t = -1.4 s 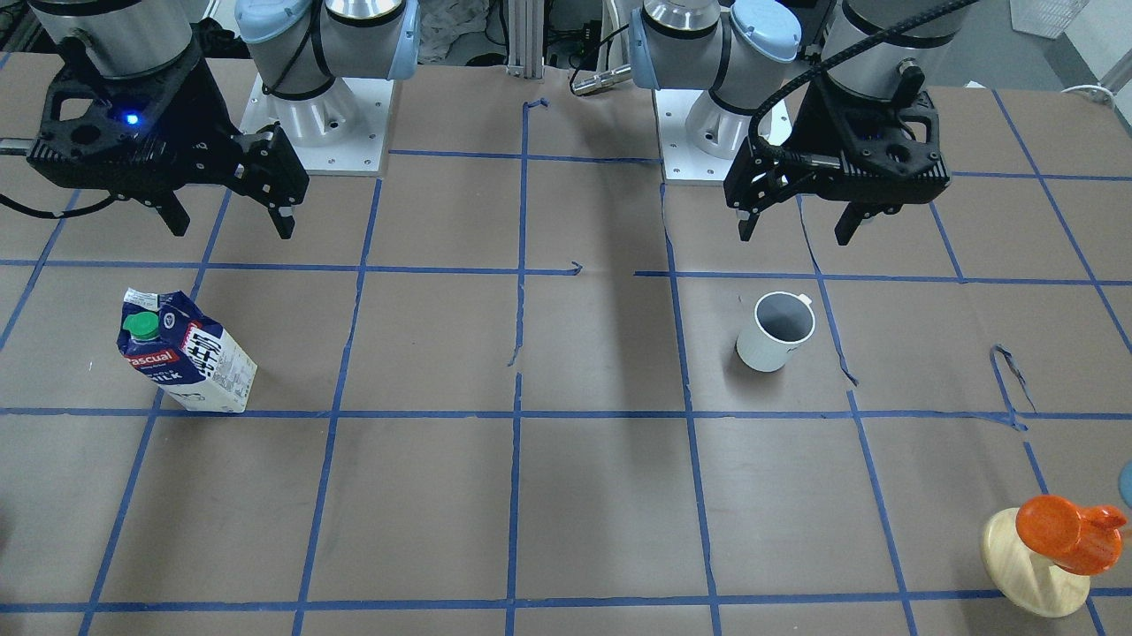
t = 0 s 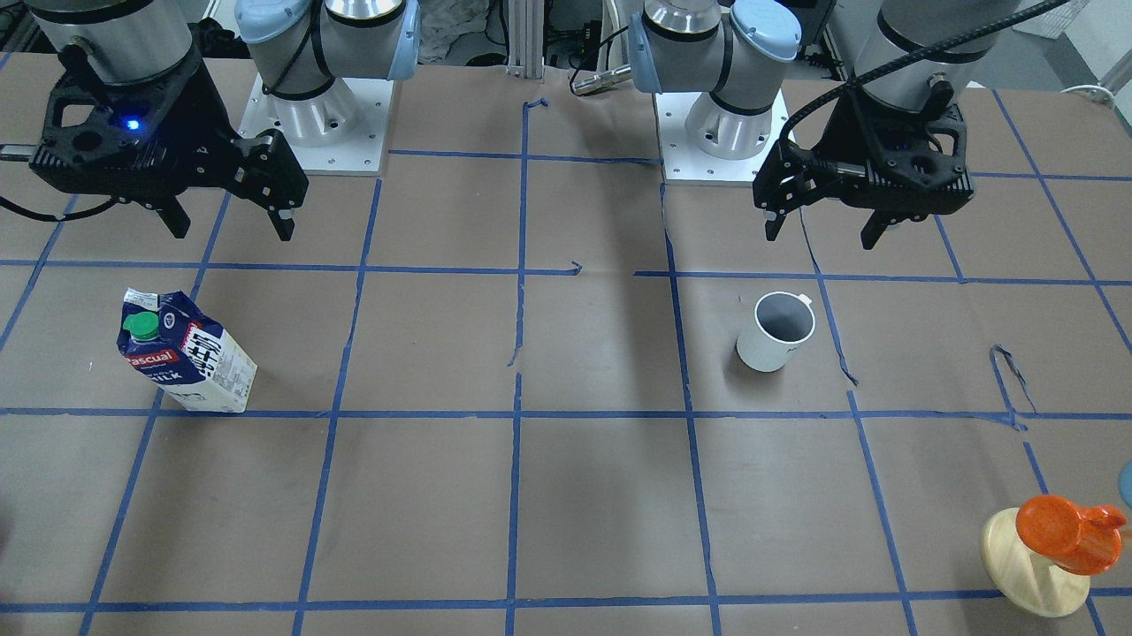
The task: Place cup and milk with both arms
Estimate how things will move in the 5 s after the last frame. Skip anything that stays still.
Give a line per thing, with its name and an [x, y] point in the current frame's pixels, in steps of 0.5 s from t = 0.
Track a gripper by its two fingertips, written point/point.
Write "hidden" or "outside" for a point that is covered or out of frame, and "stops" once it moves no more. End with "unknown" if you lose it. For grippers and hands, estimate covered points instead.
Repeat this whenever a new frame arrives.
white cup: [775, 332] [775, 332] [775, 332] [775, 332] [775, 332] [775, 332] [775, 332] [775, 332] [775, 332] [775, 332] [748, 346]
robot's left gripper: [844, 247]/[760, 239] [843, 248]/[759, 242] [842, 248]/[758, 243] [842, 249]/[758, 244] [837, 250]/[754, 245] [836, 254]/[753, 250] [871, 287]/[792, 283] [868, 316]/[802, 310] [838, 321]/[778, 315] [815, 327]/[782, 324] [799, 338]/[797, 338]
robot's right gripper: [285, 232]/[190, 229] [286, 232]/[192, 229] [286, 231]/[192, 229] [286, 231]/[192, 228] [287, 232]/[192, 229] [286, 231]/[192, 229] [287, 232]/[192, 229] [286, 232]/[192, 229] [286, 232]/[192, 229] [283, 233]/[189, 230] [243, 243]/[151, 242]

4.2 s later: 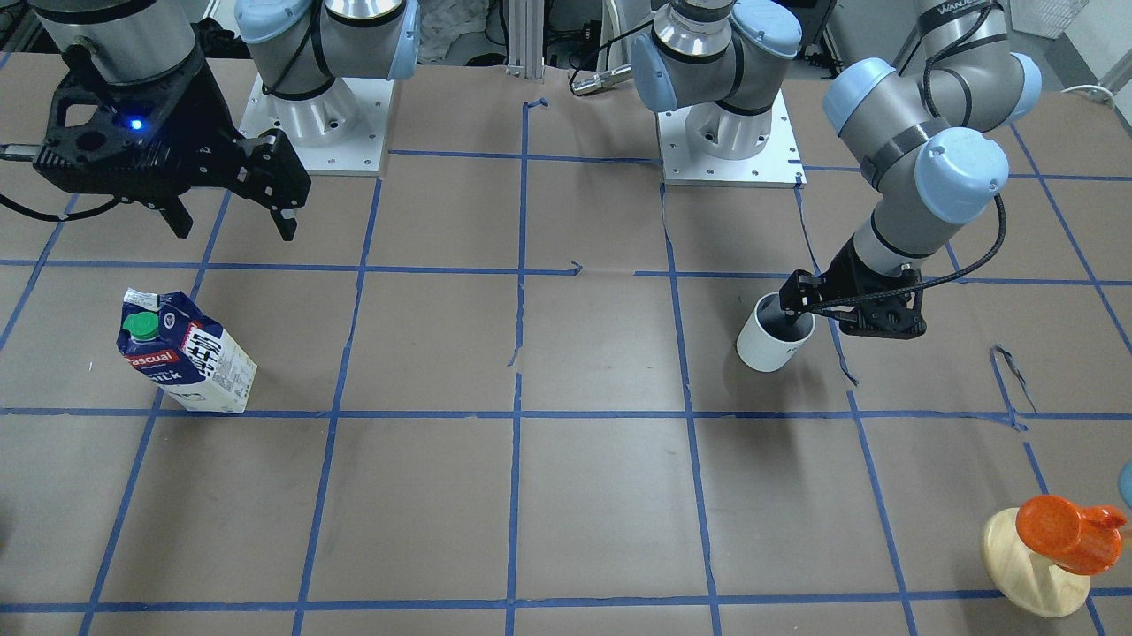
white cup: [775, 332] [770, 335] [734, 353] [651, 357] [565, 352] [538, 340] [527, 323] [522, 305] stops
blue and white milk carton: [187, 353] [187, 353] [187, 353] [187, 353] [187, 353] [187, 353] [181, 357] [180, 359] [266, 344] [351, 329] [401, 306]
robot's left gripper: [831, 323]/[776, 317] [807, 329]/[788, 327] [781, 345]/[779, 345] [674, 341]/[671, 341] [585, 336]/[582, 336] [562, 323]/[559, 323] [552, 291]/[549, 291] [543, 283]/[541, 283] [556, 291]/[529, 287] [637, 301]/[570, 293] [707, 290]/[637, 283]
robot's right gripper: [287, 232]/[192, 229] [278, 236]/[185, 235] [211, 251]/[121, 249] [179, 281]/[92, 285] [190, 315]/[110, 319] [194, 316]/[124, 320] [180, 321]/[149, 323] [171, 323]/[139, 325] [244, 318]/[212, 321] [357, 285]/[326, 286] [428, 257]/[400, 257]

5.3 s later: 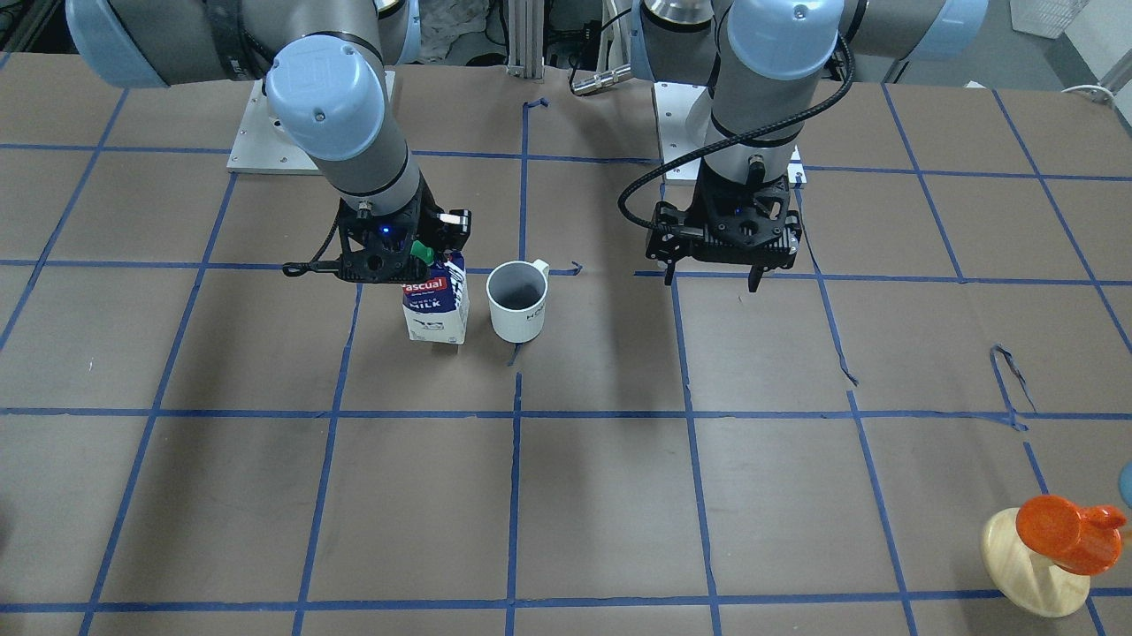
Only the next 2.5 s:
robot's left gripper: [735, 286]/[661, 279] [788, 284]/[707, 276] [829, 286]/[742, 279] [831, 289]/[743, 281] [820, 288]/[733, 282] [800, 267]/[716, 259]
robot's right gripper: [441, 252]/[414, 252] [453, 255]/[427, 255] [460, 257]/[425, 257] [454, 251]/[380, 251] [367, 227]/[274, 222] [312, 230]/[215, 224]

